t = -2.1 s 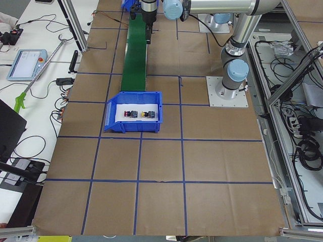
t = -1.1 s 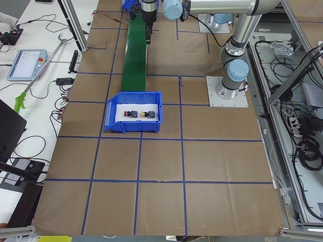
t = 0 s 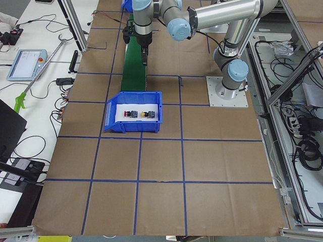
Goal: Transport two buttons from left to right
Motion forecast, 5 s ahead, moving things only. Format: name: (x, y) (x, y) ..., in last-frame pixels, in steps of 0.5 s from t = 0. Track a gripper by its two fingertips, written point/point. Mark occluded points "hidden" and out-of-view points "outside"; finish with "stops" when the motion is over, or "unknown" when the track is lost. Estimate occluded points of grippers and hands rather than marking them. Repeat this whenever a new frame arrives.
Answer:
yellow-capped push button: (148, 114) (148, 114) (148, 114) (148, 114) (148, 114) (148, 114) (148, 114) (147, 114) (147, 112) (144, 104) (141, 95)
robot's left gripper: (145, 68)/(146, 57) (152, 93)/(153, 79) (156, 103)/(156, 89) (152, 108)/(153, 95) (149, 116)/(150, 103) (149, 119)/(150, 106) (150, 120)/(151, 108) (150, 120)/(150, 111) (148, 116)/(148, 111) (147, 108)/(147, 102) (141, 97)/(142, 91)

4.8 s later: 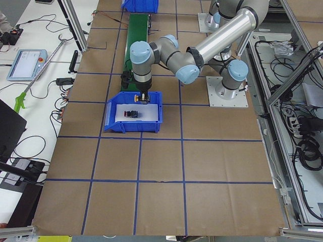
yellow-capped push button: (142, 98) (139, 89) (136, 79) (133, 69) (134, 70) (135, 70) (135, 69) (136, 67) (136, 65) (136, 63) (136, 61)
robot's left gripper: (144, 102)/(145, 96) (137, 84)/(137, 79) (134, 68)/(135, 63) (135, 72)/(135, 68) (137, 76)/(138, 72) (135, 76)/(137, 67) (134, 67)/(135, 57) (134, 60)/(135, 49) (132, 76)/(133, 64) (132, 97)/(133, 84) (131, 107)/(133, 94)

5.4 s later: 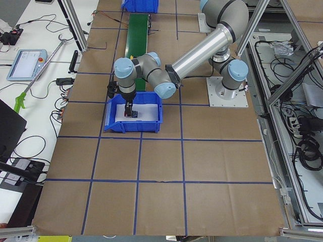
yellow-capped push button: (136, 59) (136, 57) (136, 55) (136, 53) (137, 51) (137, 49) hidden hidden hidden hidden hidden
red-capped push button: (131, 114) (131, 114) (131, 114) (129, 112) (128, 109) (126, 106) (129, 91) (129, 80) (129, 69) (131, 66) (132, 71)
robot's left gripper: (130, 113)/(132, 99) (133, 117)/(135, 104) (133, 119)/(135, 107) (132, 120)/(134, 109) (130, 116)/(131, 110) (128, 107)/(129, 101) (131, 96)/(132, 90) (131, 85)/(131, 79) (131, 70)/(131, 64) (136, 70)/(135, 65) (137, 77)/(137, 72)

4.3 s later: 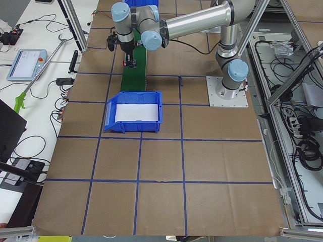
red-capped push button: (130, 63) (132, 69) (133, 74) (134, 77) (134, 76) (134, 75) (135, 72) (135, 70) (135, 68) (135, 65) (135, 63)
robot's left gripper: (133, 67)/(133, 62) (136, 74)/(136, 70) (137, 79)/(137, 74) (136, 81)/(136, 76) (135, 82)/(135, 73) (134, 76)/(134, 65) (140, 62)/(141, 52) (153, 51)/(153, 41) (155, 49)/(155, 39) (149, 47)/(150, 37) (150, 47)/(150, 36)
robot's right gripper: outside outside outside outside outside outside outside (149, 0)/outside (142, 11)/(142, 5) (138, 17)/(138, 11) (136, 22)/(136, 16)

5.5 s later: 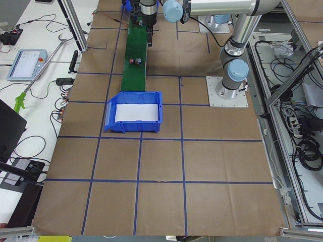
red-capped push button: (135, 62) (136, 58) (136, 56) (136, 54) (136, 51) (137, 49) (137, 47) (137, 45) (137, 43) (137, 41) (137, 39)
robot's right gripper: (137, 24)/(137, 18) (140, 25)/(140, 19) (141, 21)/(141, 18) (140, 6)/(141, 3) outside outside outside outside (151, 2)/outside (151, 3)/(150, 1) outside

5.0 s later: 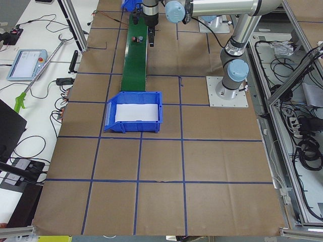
red-capped push button: (137, 39) (137, 37) (138, 35) (138, 33) (138, 31) (138, 29) (138, 27) (138, 25) (138, 24) stops
robot's right gripper: outside outside outside outside outside (131, 5)/outside (129, 16)/(130, 10) (132, 22)/(132, 16) (136, 25)/(137, 19) (138, 25)/(139, 20) (138, 21)/(138, 18)

